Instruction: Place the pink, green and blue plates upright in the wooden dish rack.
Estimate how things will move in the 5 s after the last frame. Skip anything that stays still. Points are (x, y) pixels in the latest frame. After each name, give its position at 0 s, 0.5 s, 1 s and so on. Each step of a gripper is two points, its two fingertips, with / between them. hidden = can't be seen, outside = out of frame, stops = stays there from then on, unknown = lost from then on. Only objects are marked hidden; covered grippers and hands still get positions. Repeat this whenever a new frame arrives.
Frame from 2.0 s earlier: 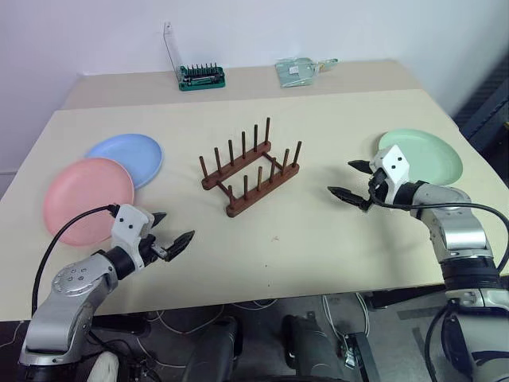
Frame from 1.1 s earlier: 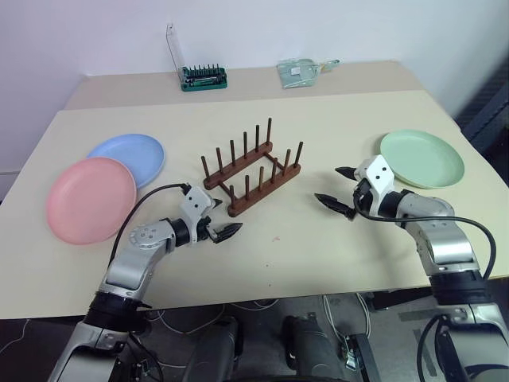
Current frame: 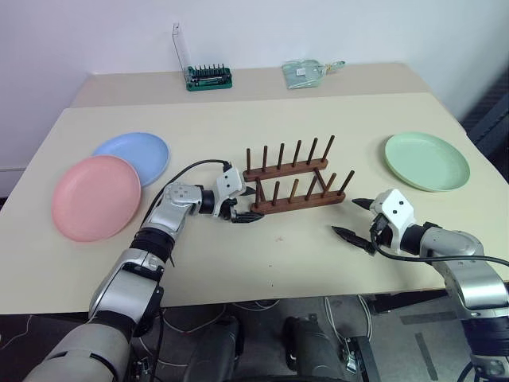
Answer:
wooden dish rack: (295, 178) (290, 178) (290, 165) (285, 157) stops
pink plate: (90, 201) (90, 201) (90, 201) (90, 201) (90, 201) (93, 202) (106, 187) (152, 116) (235, 88) (282, 69) (329, 50)
blue plate: (124, 162) (124, 162) (124, 162) (124, 162) (124, 162) (122, 161) (118, 160) (112, 166) stops
left gripper: (256, 191)/(264, 215) (247, 226)/(250, 235) (256, 201)/(261, 206) (177, 177)/(194, 178) (64, 178)/(89, 175) (46, 237)/(47, 235) (68, 218)/(67, 214) (98, 133)/(101, 130) (174, 101)/(178, 99) (185, 135)/(196, 140) (196, 170)/(213, 180)
right gripper: (352, 201)/(332, 226) (340, 212)/(336, 218) (325, 193)/(322, 198) (313, 180)/(306, 194) (296, 173)/(284, 203) (280, 175)/(271, 205) (282, 168)/(273, 201) (269, 140)/(262, 168) (250, 150)/(249, 109) (293, 100)/(291, 78) (336, 51)/(333, 46)

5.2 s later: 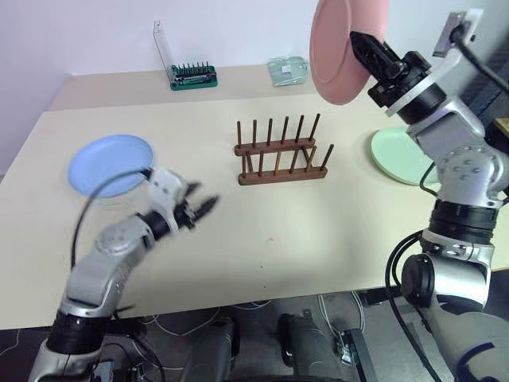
pink plate: (348, 42) (335, 80) (331, 113) (328, 123) stops
green plate: (419, 158) (419, 158) (419, 158) (419, 157) (419, 151) (419, 144) hidden (291, 75) (291, 110) (289, 125) (289, 125)
left gripper: (200, 184)/(220, 197) (224, 194)/(240, 210) (228, 196)/(244, 211) (236, 197)/(252, 213) (241, 199)/(257, 216) (245, 201)/(261, 218) (245, 201)/(261, 218) (245, 202)/(261, 219) (244, 203)/(261, 220) (221, 199)/(236, 213) (165, 190)/(174, 196)
right gripper: (353, 31)/(350, 33) (339, 67)/(336, 69) (371, 78)/(357, 79) (437, 94)/(405, 101) (415, 129)/(400, 129) (392, 164)/(395, 158) (383, 12)/(377, 12) (300, 46)/(296, 48) (298, 69)/(291, 71) (292, 73)/(280, 82) (274, 85)/(260, 111)

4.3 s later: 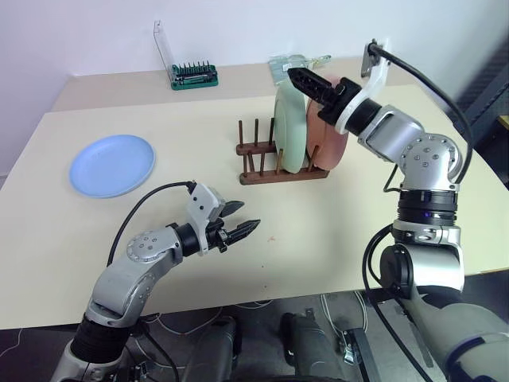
blue plate: (112, 166) (115, 164) (118, 163) (132, 159) (179, 88) (202, 75) (212, 66) (223, 48) (238, 72) (251, 107) (251, 127)
left gripper: (244, 203)/(261, 220) (187, 193)/(198, 203) (130, 184)/(136, 186) (105, 182)/(108, 179) (134, 102)/(137, 98) (151, 86)/(155, 82) (147, 111)/(161, 109) (134, 153)/(165, 155) (160, 172)/(191, 181) (185, 185)/(213, 196) (186, 191)/(213, 203)
right gripper: (299, 68)/(288, 70) (281, 80)/(268, 99) (263, 93)/(249, 128) (254, 102)/(238, 146) (225, 147)/(222, 118) (223, 143)/(220, 121) (225, 104)/(220, 99) (224, 47)/(220, 47) (234, 57)/(231, 59) (253, 80)/(240, 86) (313, 96)/(283, 114)

